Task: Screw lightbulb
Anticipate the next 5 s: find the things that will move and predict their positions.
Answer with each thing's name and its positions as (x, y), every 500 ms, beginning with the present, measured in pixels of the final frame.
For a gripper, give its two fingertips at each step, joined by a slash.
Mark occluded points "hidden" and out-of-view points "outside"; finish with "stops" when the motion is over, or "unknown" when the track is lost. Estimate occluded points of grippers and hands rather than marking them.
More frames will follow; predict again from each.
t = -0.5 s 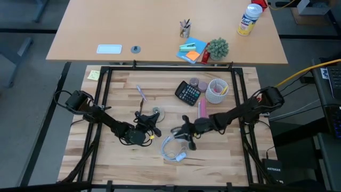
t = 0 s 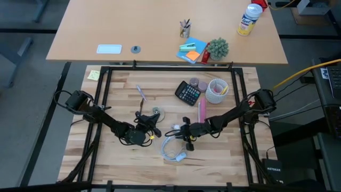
white lightbulb: (180, 130) (180, 126) (180, 121) (180, 122) (179, 129) (178, 133) stops
robot's left gripper: (160, 114)/(160, 114) (160, 114)/(160, 114) (146, 106)/(146, 106) (130, 95)/(130, 95) (146, 105)/(146, 105) (144, 100)/(144, 100) (139, 105)/(139, 105) (133, 107)/(133, 107) (134, 106)/(134, 106) (134, 102)/(134, 102) (131, 98)/(131, 98)
robot's right gripper: (175, 138)/(175, 136) (174, 136)/(174, 135) (187, 112)/(187, 110) (220, 95)/(220, 94) (213, 106)/(213, 105) (209, 111)/(209, 110) (208, 113)/(208, 112) (209, 113)/(209, 111) (212, 109)/(212, 108) stops

